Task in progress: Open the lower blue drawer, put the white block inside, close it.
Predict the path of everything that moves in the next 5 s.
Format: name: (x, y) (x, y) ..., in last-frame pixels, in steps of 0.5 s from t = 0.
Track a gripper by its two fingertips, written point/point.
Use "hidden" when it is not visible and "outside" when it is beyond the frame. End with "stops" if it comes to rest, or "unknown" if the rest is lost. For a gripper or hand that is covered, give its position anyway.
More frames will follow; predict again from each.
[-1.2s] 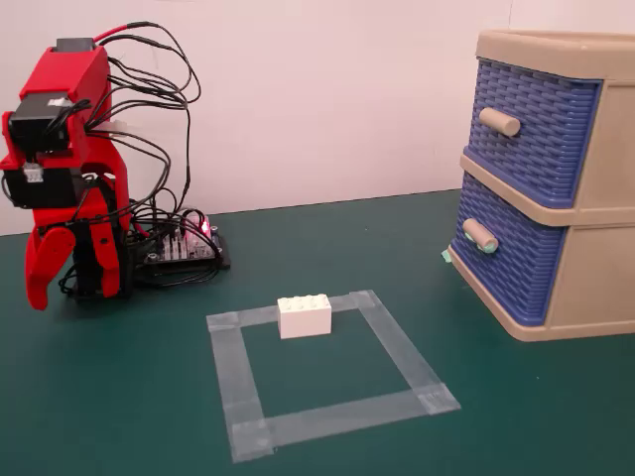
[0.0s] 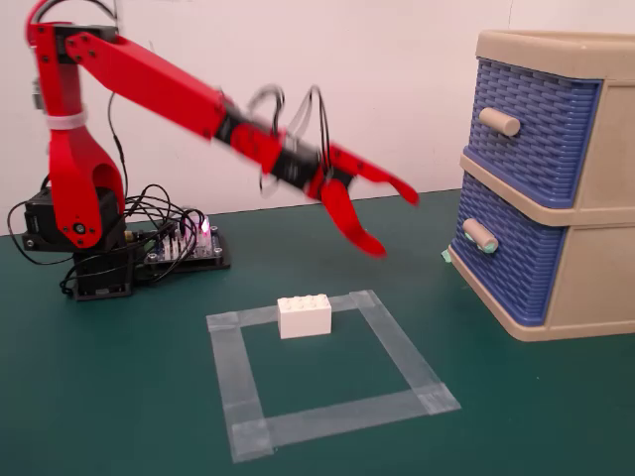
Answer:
blue drawer with green-marked handle: (554, 243) (554, 243) (554, 243) (552, 243) (525, 246) (478, 250) stops
white block: (305, 316) (305, 316) (305, 316) (305, 316) (305, 316) (305, 316) (305, 316) (305, 316) (305, 316) (307, 308) (369, 222)
red robot gripper: (383, 255)/(417, 202) (439, 270)/(452, 213) (482, 257)/(488, 207) (479, 255)/(485, 222) (445, 253)/(456, 223) (367, 256)/(383, 222) (275, 246)/(297, 223) (280, 282)/(299, 259) (285, 318)/(302, 296) (289, 327)/(306, 304) (351, 239)/(370, 211)

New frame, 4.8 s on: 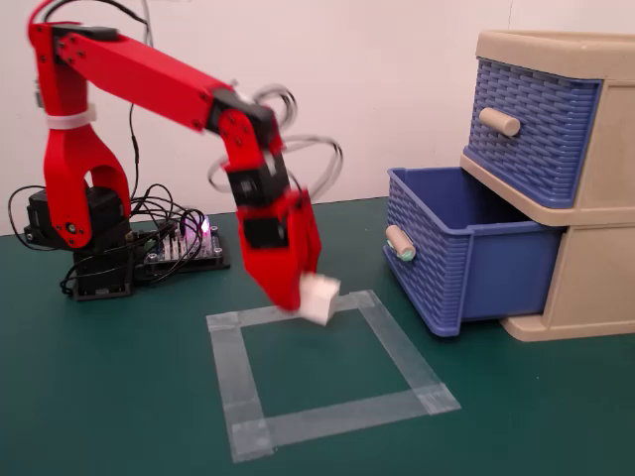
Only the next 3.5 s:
blue drawer with green-marked handle: (478, 250) (478, 250) (478, 250) (478, 250) (512, 247) (554, 243) stops
white block: (312, 296) (456, 112) (459, 157) hidden hidden hidden hidden hidden
red robot gripper: (291, 308)/(311, 285) (443, 134)/(459, 100) (446, 180)/(465, 145) (362, 135)/(404, 94) (389, 179)/(433, 140) (444, 245)/(485, 210) (182, 216)/(250, 200) (65, 283)/(136, 274)

